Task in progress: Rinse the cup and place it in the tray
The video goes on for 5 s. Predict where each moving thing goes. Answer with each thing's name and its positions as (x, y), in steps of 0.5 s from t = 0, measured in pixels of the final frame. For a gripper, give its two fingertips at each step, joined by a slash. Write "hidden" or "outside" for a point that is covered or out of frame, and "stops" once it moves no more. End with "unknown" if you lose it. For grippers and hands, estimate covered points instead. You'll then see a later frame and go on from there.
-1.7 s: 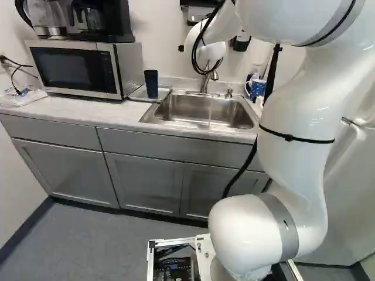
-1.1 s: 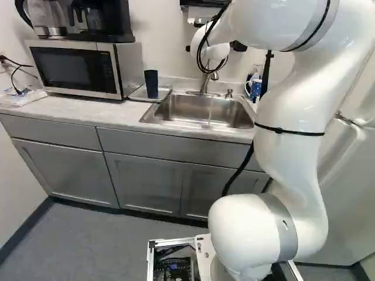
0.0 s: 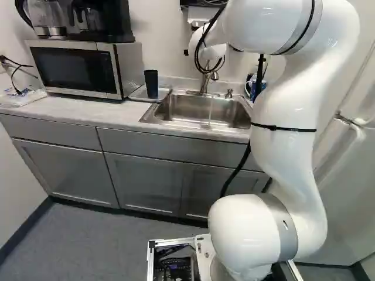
black two-finger gripper: (192, 56)/(217, 58) (191, 57)/(216, 59) (190, 58)/(215, 60) (190, 59)/(214, 61) (189, 60)/(214, 62) (189, 60)/(214, 63) (189, 61)/(214, 63) (190, 62)/(216, 64) (194, 64)/(220, 67) (199, 71)/(226, 74) (200, 81)/(228, 84)

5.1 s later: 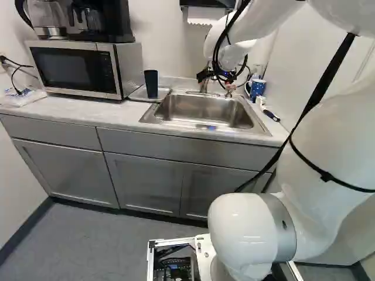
black two-finger gripper: (200, 84)/(228, 87) (201, 90)/(228, 92) (201, 96)/(229, 97) (201, 82)/(229, 85) (203, 69)/(229, 72) (202, 60)/(228, 63) (199, 55)/(225, 58) (197, 51)/(222, 53) (194, 52)/(219, 54) (192, 54)/(217, 56) (192, 57)/(217, 60)

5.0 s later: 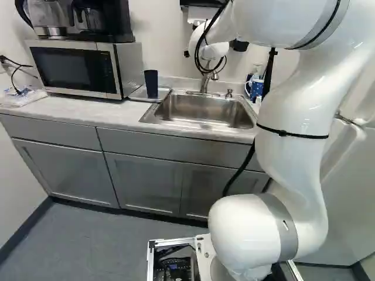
black two-finger gripper: (192, 57)/(217, 60) (191, 61)/(216, 63) (192, 64)/(217, 66) (194, 66)/(220, 69) (196, 71)/(223, 74) (199, 85)/(226, 87) (200, 91)/(227, 93) (200, 96)/(228, 97) (201, 99)/(229, 100) stops

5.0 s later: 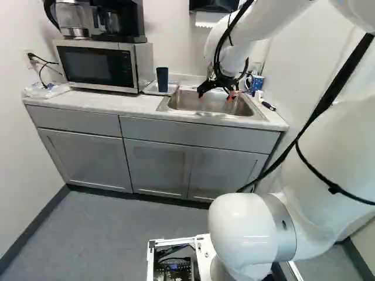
metal faucet handle: (210, 63) (205, 62) (194, 61) (188, 60) stops
black two-finger gripper: (201, 100)/(229, 101) (201, 100)/(229, 101) (201, 100)/(229, 101) (201, 100)/(228, 101) (201, 100)/(228, 101) (200, 101)/(228, 102) (199, 103)/(227, 104) (198, 108)/(226, 110) (198, 114)/(225, 117) (197, 119)/(224, 122) (197, 123)/(224, 126)

